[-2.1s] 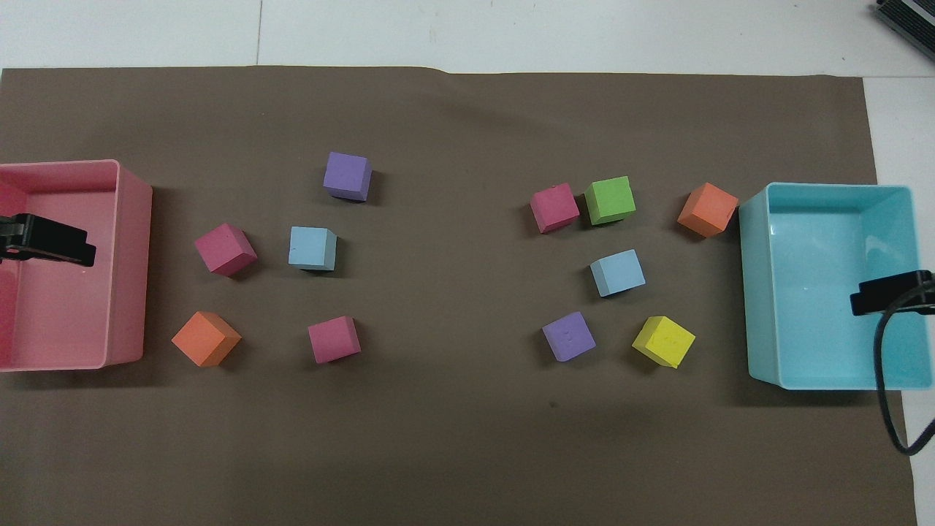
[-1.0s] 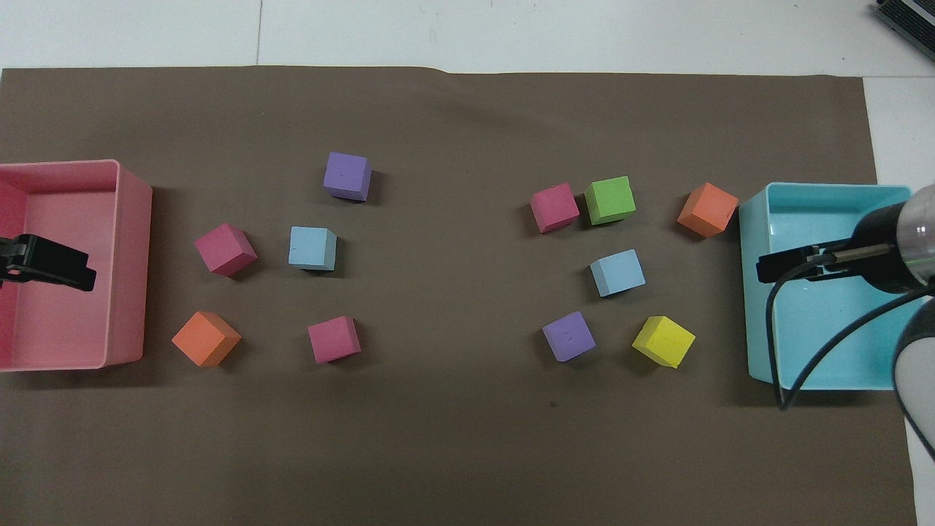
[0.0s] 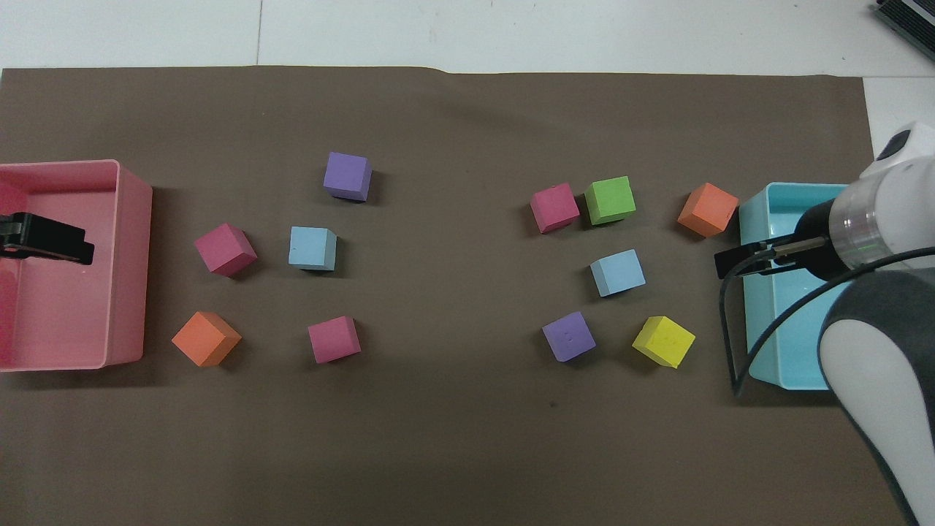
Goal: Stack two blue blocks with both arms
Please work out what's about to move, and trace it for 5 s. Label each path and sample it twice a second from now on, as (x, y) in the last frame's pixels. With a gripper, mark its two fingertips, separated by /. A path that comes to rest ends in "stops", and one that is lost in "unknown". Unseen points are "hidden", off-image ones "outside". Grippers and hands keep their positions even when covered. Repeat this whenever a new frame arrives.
light blue block: (617, 272) (617, 272) (617, 272) (617, 272) (617, 272) (617, 272) (617, 272) (620, 251) (598, 233) (519, 240) hidden
robot's right gripper: (795, 255)/(724, 267) (764, 248)/(699, 264) (701, 236)/(649, 263) (653, 241)/(607, 267) (641, 253)/(598, 278) (638, 263)/(597, 288) (631, 271)/(603, 288) (633, 255)/(604, 270) (615, 239)/(581, 249) (522, 250)/(487, 259) (471, 266)/(439, 274)

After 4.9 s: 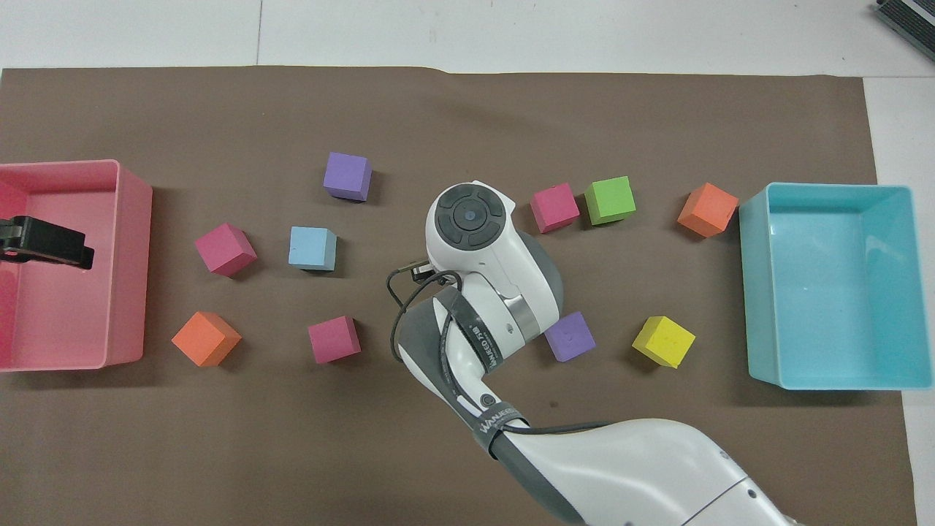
robot's left gripper: (80, 257)/outside (81, 257)/outside (90, 228)/(3, 226) (152, 205)/(77, 202) (248, 209)/(183, 206) (303, 225)/(246, 224) (315, 237)/(261, 235) (325, 239)/(272, 235) (328, 240)/(276, 237) (330, 245)/(279, 243) (324, 246)/(293, 244)
robot's right gripper: (475, 263)/(442, 271) (471, 266)/(439, 275) (473, 268)/(441, 276) (474, 273)/(442, 281) (474, 274)/(442, 283) (481, 264)/(431, 278) (513, 244)/(455, 249) (542, 248)/(492, 244) (536, 269)/(495, 261) (524, 270)/(508, 265) (513, 269)/(513, 269)

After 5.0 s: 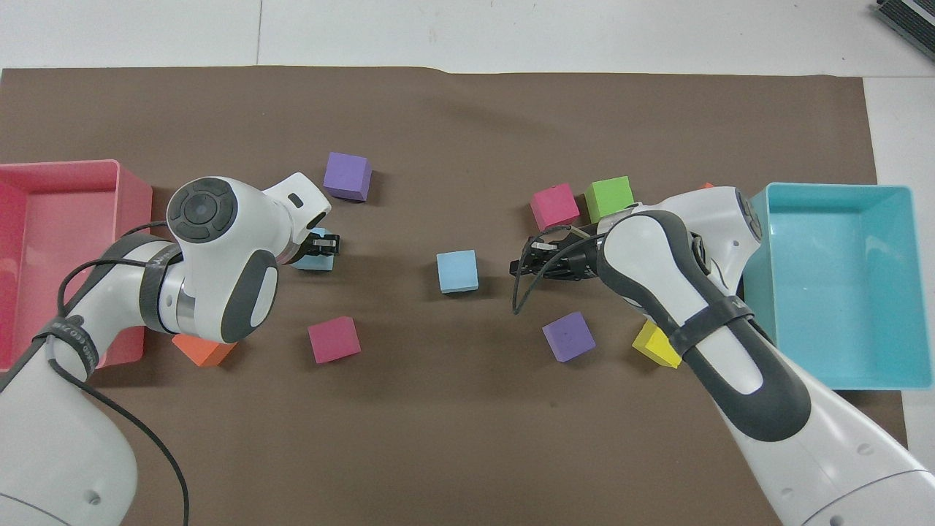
light blue block: (311, 248) (333, 240) (380, 224) (424, 237) (453, 252) (460, 259) stops
robot's left gripper: (324, 246)/(293, 244) (329, 234)/(297, 235) (389, 213)/(355, 216) (456, 237)/(423, 241) (472, 244)/(438, 248) (473, 256)/(440, 260) (471, 260)/(438, 263) (470, 261)/(436, 264) (470, 260)/(437, 264) (478, 261)/(429, 266) (476, 264)/(427, 269)

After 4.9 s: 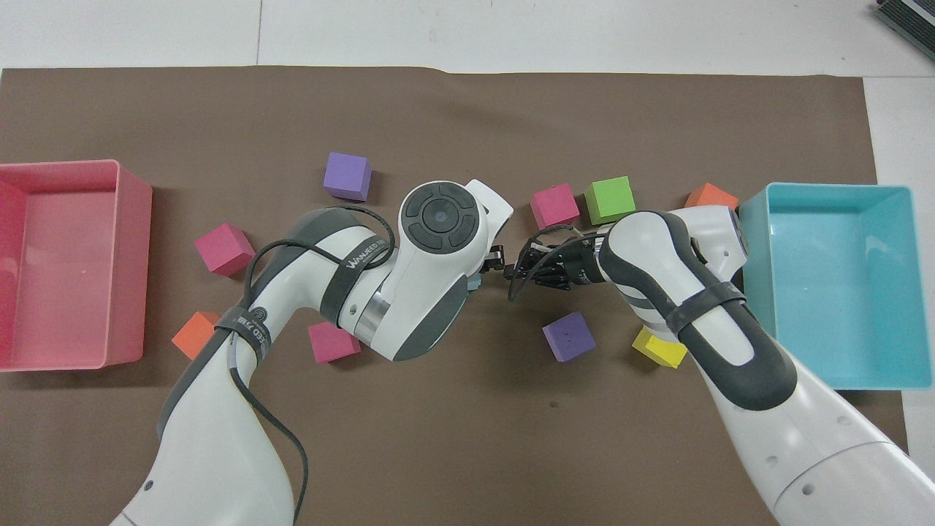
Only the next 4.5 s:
robot's left gripper: (477, 264)/(427, 269) (477, 259)/(420, 265) (405, 256)/(341, 263) (293, 261)/(225, 264) (188, 237)/(111, 235) (122, 227)/(38, 223) (113, 241)/(27, 237) (94, 242)/(7, 241) (82, 245)/outside (95, 248)/(9, 246)
robot's right gripper: (506, 273)/(505, 273) (507, 272)/(507, 272) (512, 259)/(512, 259) (559, 254)/(542, 249) (654, 236)/(601, 240) (735, 213)/(670, 221) (854, 218)/(774, 222) (934, 232)/(848, 234) outside/(851, 268) (918, 267)/(833, 271)

